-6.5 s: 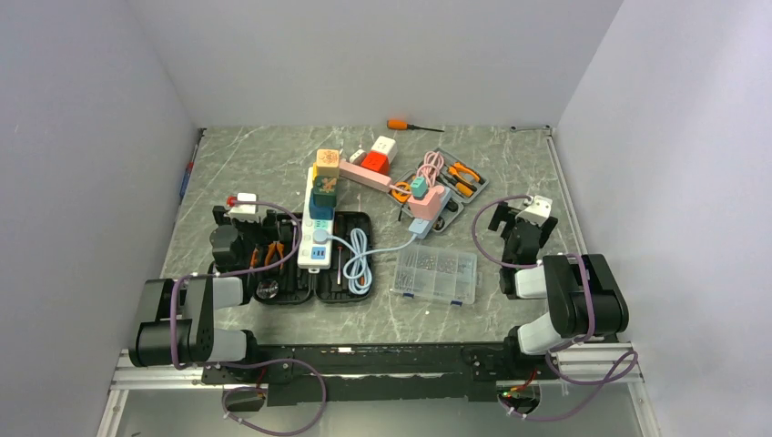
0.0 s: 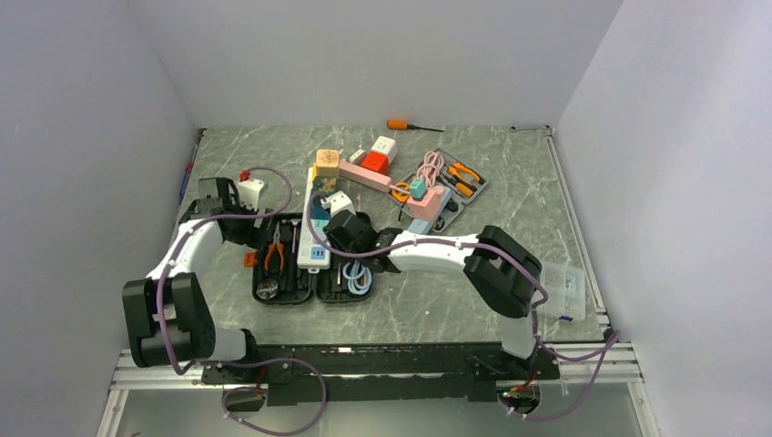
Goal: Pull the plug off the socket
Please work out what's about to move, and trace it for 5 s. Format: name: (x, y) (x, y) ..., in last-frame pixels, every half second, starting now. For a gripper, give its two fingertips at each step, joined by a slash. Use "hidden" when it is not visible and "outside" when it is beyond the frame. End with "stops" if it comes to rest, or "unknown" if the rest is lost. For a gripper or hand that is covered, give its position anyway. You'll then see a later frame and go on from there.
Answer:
black tool case: (312, 257) (303, 260) (293, 262) (283, 264) (274, 267) (264, 269) (254, 271) (245, 274) (235, 276) (229, 278) (229, 278)
round light blue plug: (318, 237) (321, 237) (323, 237) (325, 237) (327, 238) (329, 238) (331, 238) stops
beige cube socket: (327, 162) (329, 162) (331, 163) (333, 164) (335, 165) (337, 165) (340, 166) (342, 167) (344, 167) (345, 168) hidden
dark green cube socket: (323, 190) (326, 190) (329, 191) (331, 192) (334, 193) (337, 194) (339, 195) (342, 195) (345, 196) (346, 197) hidden
dark blue cube socket: (320, 206) (322, 207) (323, 207) (325, 207) (327, 208) (329, 208) stops
robot's left gripper: (235, 231)/(265, 241) (236, 231)/(265, 241) (238, 232)/(265, 241) (240, 228)/(259, 238) (188, 240)/(209, 249) (170, 226)/(204, 240) (255, 183)/(283, 199) (285, 199)/(311, 213) (285, 212)/(310, 230) (265, 240)/(287, 265) (285, 174)/(307, 207)
robot's right gripper: (339, 248)/(350, 242) (341, 243)/(342, 242) (349, 238)/(351, 237) (354, 235)/(355, 234) (354, 239)/(356, 238) (357, 250)/(361, 249) (345, 244)/(365, 239) (408, 197)/(428, 198) (419, 209)/(439, 211) (440, 205)/(460, 210) (476, 205)/(493, 214)

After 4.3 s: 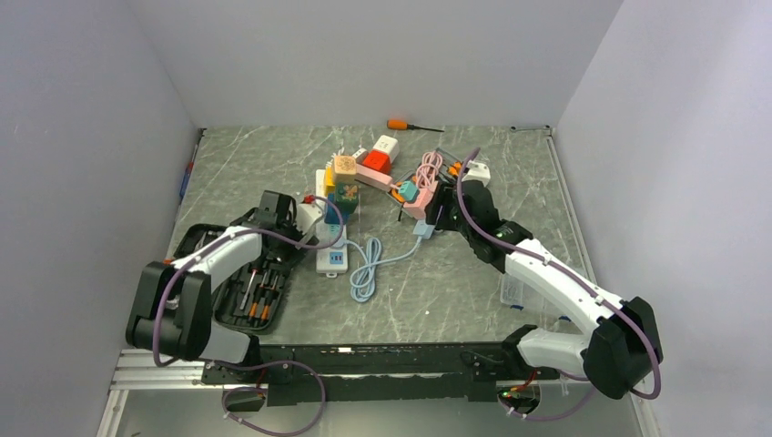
grey case of orange tools: (439, 190) (444, 187) (450, 184) (455, 181) (460, 178) (465, 175) (471, 173) (476, 170) (481, 167) (486, 164) (492, 161)
small teal plug: (408, 191) (406, 191) (404, 191) (402, 192) (400, 192) (398, 192) (396, 193) (394, 193) stops
white cube socket: (386, 147) (384, 147) (383, 146) (381, 146) (380, 145) (378, 145) (377, 145) (375, 144) stops
robot's left gripper: (272, 237)/(295, 260) (265, 210)/(288, 237) (348, 159)/(363, 194) (392, 155)/(399, 188) (387, 159)/(390, 189) (392, 158)/(388, 187) (395, 173)/(393, 181) (391, 173)/(389, 181) (380, 168)/(377, 190) (381, 158)/(383, 189) (353, 147)/(367, 178)
robot's right gripper: (428, 207)/(448, 210) (466, 204)/(485, 212) (469, 213)/(483, 220) (461, 204)/(473, 211) (460, 205)/(464, 208) (462, 204)/(466, 206) (466, 203)/(470, 205) (482, 201)/(485, 204) (519, 200)/(523, 203) (508, 187)/(516, 192) (468, 157)/(489, 168)

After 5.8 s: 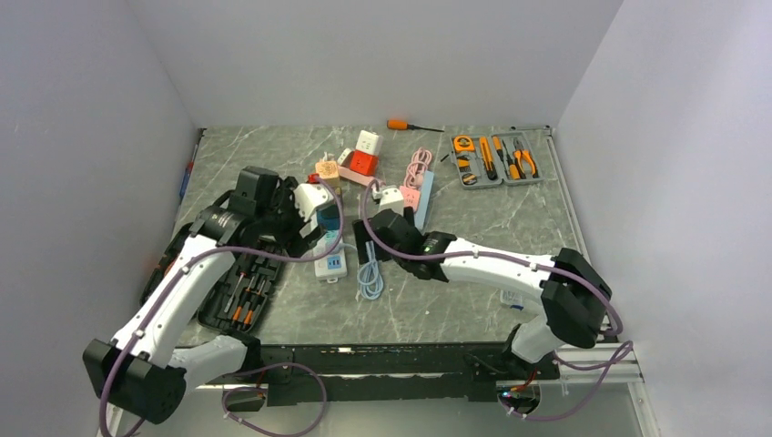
coiled light blue cable: (370, 267) (370, 267) (370, 267) (371, 268) (372, 270) (373, 273) (369, 274) (368, 275) (368, 275) (361, 280) (358, 281)
white cube socket: (368, 142) (368, 142) (368, 142) (367, 143) (366, 144) (366, 145) (363, 147) (361, 149) (360, 151) (358, 153) (356, 156)
robot's left gripper: (296, 212)/(315, 244) (284, 225)/(303, 258) (280, 225)/(300, 258) (284, 248)/(303, 278) (284, 248)/(294, 285) (303, 267)/(304, 300) (312, 253)/(314, 284) (319, 251)/(319, 275) (324, 257)/(322, 268) stops
robot's right gripper: (360, 245)/(394, 235) (346, 254)/(374, 235) (352, 254)/(375, 237) (354, 247)/(356, 246) (349, 253)/(350, 252) (349, 250)/(351, 250) (343, 250)/(345, 249) (342, 252)/(343, 251) (341, 252)/(342, 251) (337, 248)/(363, 231) (343, 247)/(364, 225)

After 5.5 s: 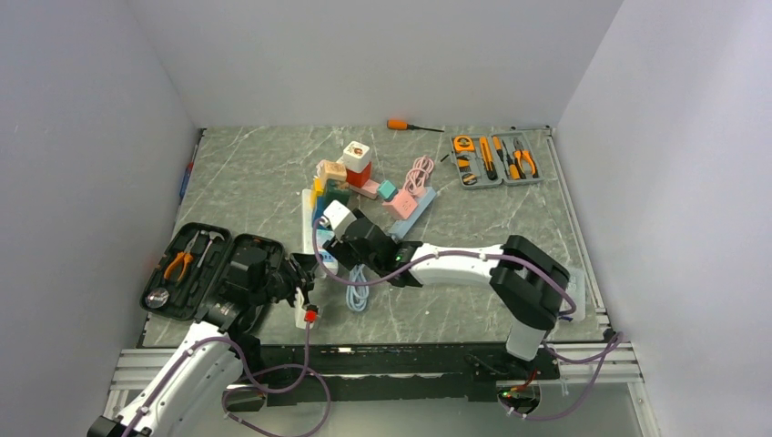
light blue power strip: (414, 211) (413, 211) (413, 211) (414, 211) (414, 215) (413, 218) (413, 217) (414, 218) (418, 219) (422, 222) (430, 229)
round light blue plug: (326, 241) hidden hidden hidden (350, 276) (341, 282) (341, 282) (342, 282) (343, 282) (346, 281) (350, 279)
coiled light blue cable: (357, 281) (365, 276) (367, 276) (371, 277) (383, 295) (388, 307) stops
pink cube socket: (403, 204) (403, 204) (403, 203) (405, 203) (404, 209) (400, 214) (399, 214) (399, 215) (402, 219) (407, 225) (415, 234)
small teal plug: (386, 190) (385, 190) (385, 190) (389, 189) (388, 196) (382, 203) (381, 203) (381, 206) (382, 214) (382, 220) hidden
coiled pink cable: (419, 175) (417, 174) (417, 174) (417, 173) (412, 176) (409, 180) (409, 180) (409, 181) (411, 185) (413, 190) (419, 198)
beige cube socket: (333, 173) (329, 170) (329, 171) (331, 174) (336, 183) (350, 196) (350, 203) (350, 203) (350, 203) (350, 203) hidden
yellow cube socket: (322, 186) (317, 185) (317, 185) (317, 188) (319, 194) (327, 200) stops
dark green cube socket: (335, 194) (332, 194) (333, 194) (335, 198) (341, 209) (352, 224) (353, 229) stops
dark blue cube socket: (323, 214) (320, 211) (320, 211) (320, 215) (322, 223) (330, 229) (331, 231) (332, 231) (332, 231) (332, 231) hidden
robot's left gripper: (321, 258)/(319, 267) (319, 255)/(317, 265) (319, 256)/(316, 265) (317, 262)/(313, 271) (319, 265)/(316, 274) (317, 267)/(310, 290) (317, 261)/(311, 290) (315, 231)/(317, 269) (317, 224)/(321, 263) (362, 231)/(358, 269) (396, 220)/(395, 256)
robot's right gripper: (340, 249)/(356, 230) (338, 241)/(341, 238) (339, 240)/(342, 236) (348, 224)/(352, 221) (365, 268)/(368, 265) (371, 290)/(391, 277) (406, 233)/(433, 234) (397, 239)/(423, 243) (402, 236)/(410, 238) (419, 247)/(427, 248) (425, 256)/(433, 257)

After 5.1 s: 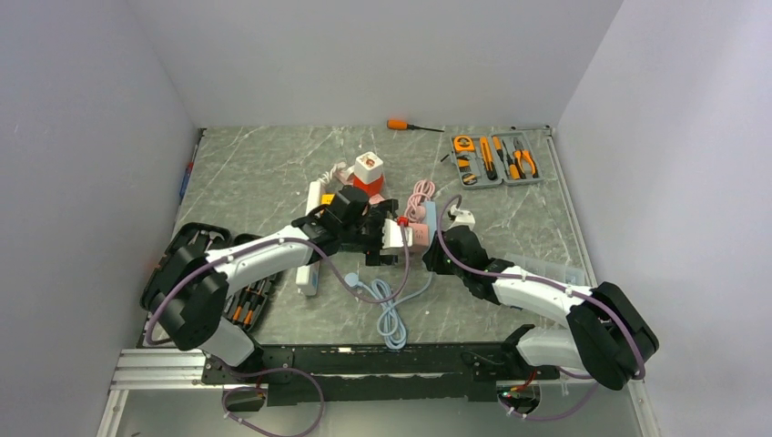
light blue power strip: (431, 231) (429, 231) (427, 231) (424, 231) (420, 231) (420, 231) (426, 231) (429, 231) (430, 232) (430, 223) (429, 211)
coiled light blue cable: (388, 313) (388, 314) (387, 315) (386, 317) (385, 318) (386, 317) (392, 315) (394, 313) (394, 313) (399, 309) (404, 304)
pink cube socket: (416, 235) (414, 236) (411, 237) (409, 238) hidden hidden (376, 247) (376, 251) (376, 256) stops
coiled pink cable: (420, 199) (419, 199) (417, 199) (414, 199) (409, 198) (409, 197) (415, 195) (417, 196) (417, 197) (415, 191) (412, 182)
robot's left gripper: (398, 219)/(397, 255) (402, 221)/(404, 255) (408, 222)/(409, 255) (410, 228)/(411, 253) (405, 228)/(407, 250) (385, 227)/(388, 249) (374, 235)/(381, 256) (367, 244)/(387, 266) (357, 210)/(379, 231) (356, 198)/(375, 224) (372, 184)/(387, 213)
robot's right gripper: (424, 257)/(433, 257) (423, 256)/(431, 257) (420, 257)/(428, 257) (419, 257)/(427, 257) (417, 257)/(425, 256) (420, 255)/(429, 255) (423, 252)/(431, 253) (426, 255)/(435, 255) (427, 240)/(449, 241) (420, 231)/(437, 233) (425, 218)/(433, 219)

